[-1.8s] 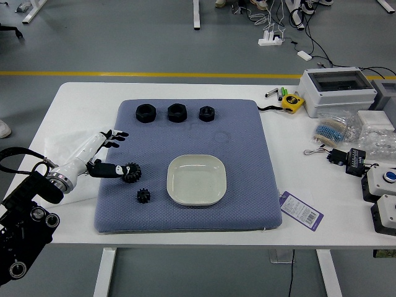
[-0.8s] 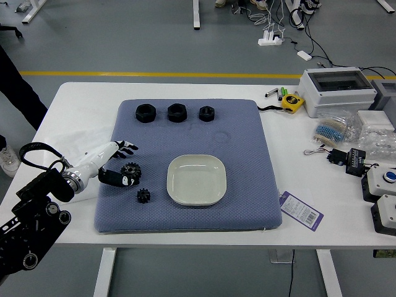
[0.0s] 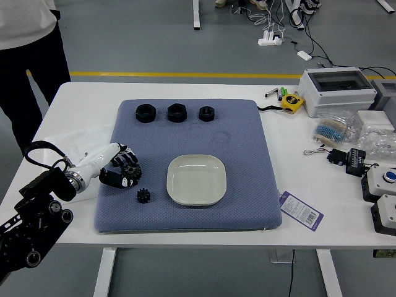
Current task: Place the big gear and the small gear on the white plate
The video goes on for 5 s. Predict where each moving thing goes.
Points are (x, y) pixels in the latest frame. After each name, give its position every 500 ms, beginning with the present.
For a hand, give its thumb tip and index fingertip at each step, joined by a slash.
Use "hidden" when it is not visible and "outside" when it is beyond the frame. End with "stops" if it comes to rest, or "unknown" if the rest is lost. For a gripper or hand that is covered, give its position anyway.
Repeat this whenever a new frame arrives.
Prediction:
big black gear: (131, 173) (133, 173) (136, 156) (173, 171) (204, 185) (208, 193) (217, 196) stops
white plate: (197, 180) (197, 180) (197, 180) (197, 180) (197, 180) (198, 182) (204, 184) stops
five-fingered robot hand: (137, 183)/(137, 162) (139, 183)/(139, 163) (142, 166)/(142, 145) (178, 182)/(181, 160) (206, 194)/(211, 172) (205, 188)/(208, 166) (195, 181)/(195, 154) (164, 191)/(163, 164) (152, 202)/(157, 179) (150, 201)/(156, 185) (151, 197)/(154, 188)
human hand on the left: outside (16, 93)/(15, 99) (40, 103)/(39, 112) (43, 99)/(42, 107) (46, 95)/(44, 103) stops

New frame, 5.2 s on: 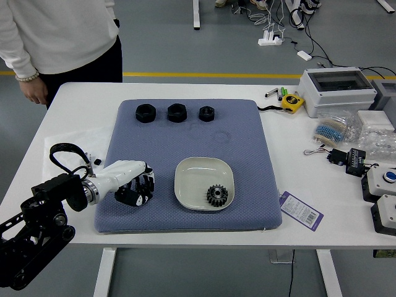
small black gear: (144, 192) (156, 177) (199, 173) (200, 182) stops
five-fingered robot hand: (152, 196)/(153, 189) (164, 181)/(164, 174) (207, 178)/(210, 170) (198, 179)/(207, 163) (196, 180)/(202, 145) (152, 138)/(141, 105) (115, 129)/(97, 110) (74, 124)/(57, 113) (71, 127)/(54, 114) (77, 131)/(57, 114) (79, 134)/(59, 116)
human hand on the left: (48, 97)/(46, 104) (49, 97)/(47, 105) (48, 97)/(46, 105) (45, 97)/(43, 105) (30, 103)/(29, 112) outside (12, 53)/(7, 59) outside outside outside outside

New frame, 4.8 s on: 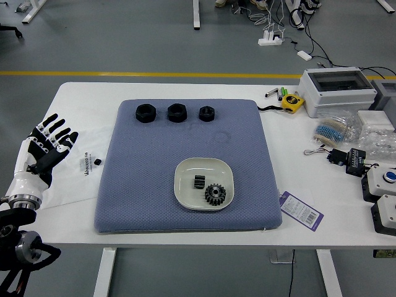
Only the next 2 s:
five-fingered robot hand: (78, 132)/(58, 114) (82, 137)/(62, 119) (84, 140)/(64, 121) (87, 143)/(66, 122) (88, 144)/(66, 124)

